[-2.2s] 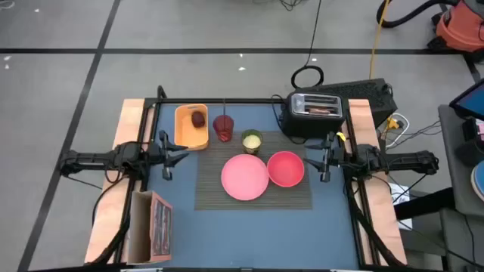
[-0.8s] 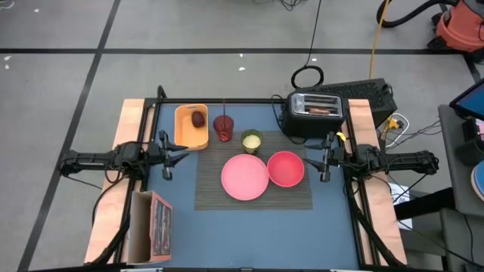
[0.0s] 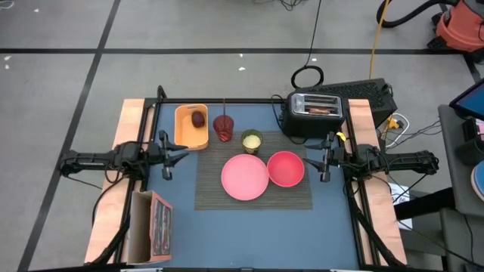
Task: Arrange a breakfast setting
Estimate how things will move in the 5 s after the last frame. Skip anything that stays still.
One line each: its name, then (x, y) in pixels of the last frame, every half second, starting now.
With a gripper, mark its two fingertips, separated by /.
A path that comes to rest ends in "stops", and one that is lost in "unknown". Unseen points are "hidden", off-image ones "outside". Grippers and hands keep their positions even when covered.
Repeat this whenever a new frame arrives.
robot's left gripper: (188, 148)/(189, 154) (182, 136)/(183, 142) (173, 124)/(175, 133) (161, 108)/(163, 118) (171, 106)/(176, 113) (160, 143)/(168, 146) (154, 167)/(164, 169) (146, 189)/(158, 192) (129, 203)/(144, 205) (123, 217)/(140, 220) (127, 228)/(142, 234)

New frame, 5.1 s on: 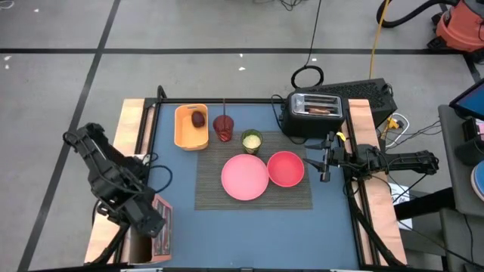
Cheerios cereal box: (150, 227) (150, 229) (149, 229) (154, 222) (169, 211) (193, 199) (209, 189) (219, 187) stops
robot's left gripper: (127, 228)/(142, 235) (133, 228)/(141, 231) (137, 229)/(137, 229) (136, 220)/(136, 220) (155, 210)/(155, 210) (178, 198)/(178, 198) (194, 186)/(194, 186) (201, 185)/(201, 185) stops
robot's right gripper: (302, 160)/(304, 149) (302, 160)/(304, 149) (302, 160)/(304, 149) (302, 160)/(304, 149) (303, 161)/(304, 147) (304, 162)/(306, 142) (307, 159)/(306, 142) (303, 158)/(301, 140) (272, 162)/(271, 141) (259, 171)/(253, 151) (254, 180)/(246, 161)

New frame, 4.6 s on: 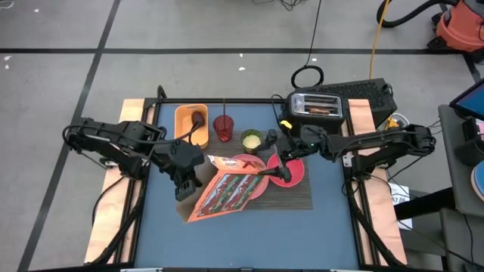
Cheerios cereal box: (220, 187) (220, 187) (220, 187) (222, 184) (220, 182) (218, 180) (237, 187) (245, 202) (258, 211) (280, 211) (287, 212)
pink plate: (244, 177) (244, 177) (244, 177) (244, 177) (244, 177) (244, 177) (244, 177) (244, 178) (241, 185) (226, 206) (220, 213)
red bowl: (286, 168) (286, 168) (286, 168) (286, 168) (286, 168) (286, 168) (287, 168) (296, 163) (300, 160) stops
robot's left gripper: (202, 185)/(202, 185) (202, 185)/(202, 185) (202, 185)/(202, 185) (202, 183)/(202, 184) (204, 175)/(205, 180) (191, 169)/(191, 175) (167, 137)/(168, 143) (173, 140)/(175, 147) (176, 146)/(178, 153) stops
robot's right gripper: (256, 171)/(251, 151) (253, 180)/(246, 163) (252, 181)/(245, 166) (250, 178)/(246, 169) (250, 177)/(246, 169) (250, 177)/(246, 168) (257, 170)/(253, 161) (256, 168)/(253, 163) (256, 164)/(254, 159) (256, 161)/(255, 156) (263, 155)/(262, 150)

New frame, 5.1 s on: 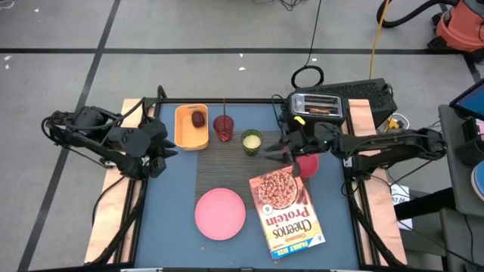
robot's left gripper: (176, 146)/(178, 153) (176, 146)/(178, 152) (179, 146)/(181, 153) (199, 156)/(201, 163) (210, 169)/(211, 176) stops
robot's right gripper: (266, 157)/(265, 152) (292, 187)/(287, 182) (294, 195)/(283, 183) (312, 227)/(296, 212) (317, 250)/(307, 235) (319, 261)/(313, 249) (316, 260)/(310, 247) (312, 256)/(306, 243) (311, 254)/(304, 243) (310, 251)/(304, 241) (303, 241)/(299, 232)

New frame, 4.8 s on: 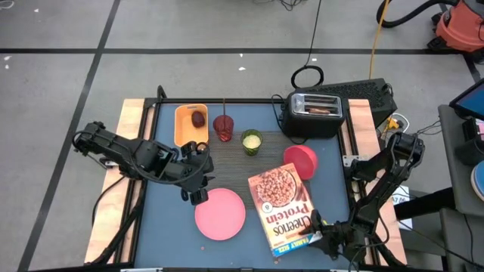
Cheerios cereal box: (285, 209) (282, 206) (279, 202) (275, 197) (273, 196) (273, 196) (274, 191) (273, 188) (271, 180) (270, 174) (269, 174)
red bowl: (300, 162) (300, 160) (301, 157) (314, 153) stops
robot's left gripper: (213, 170)/(215, 177) (213, 170)/(215, 177) (213, 170)/(215, 177) (213, 170)/(215, 177) (213, 170)/(215, 177) (213, 170)/(215, 177) (213, 170)/(215, 177) (213, 171)/(214, 178) (213, 171)/(214, 178) (213, 170)/(214, 179) (223, 168)/(224, 186)
robot's right gripper: (305, 245)/(300, 235) (301, 238)/(298, 229) (300, 237)/(297, 228) (295, 229)/(294, 226) (293, 227)/(293, 227) (292, 223)/(292, 223) (292, 206)/(292, 206) (293, 183)/(293, 183) (290, 166)/(290, 166) (289, 162)/(289, 162) (290, 161)/(290, 161)

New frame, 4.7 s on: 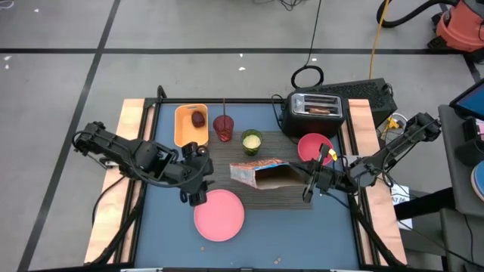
Cheerios cereal box: (269, 174) (268, 173) (267, 173) (266, 172) (267, 172) (267, 171) (267, 169) (268, 165) stops
robot's left gripper: (213, 168)/(215, 182) (226, 166)/(227, 184) (231, 163)/(233, 182) (236, 167)/(236, 190) (228, 157)/(230, 180) (210, 156)/(215, 176) (222, 160)/(225, 180) (223, 155)/(227, 175) (221, 157)/(225, 176) (226, 152)/(231, 172) (232, 150)/(237, 171)
robot's right gripper: (289, 162)/(289, 162) (291, 160)/(291, 160) (291, 160)/(291, 160) (291, 160)/(291, 160) (292, 159)/(292, 159) (292, 159)/(292, 159) (294, 157)/(294, 157) (297, 153)/(297, 153) (298, 152)/(298, 152) stops

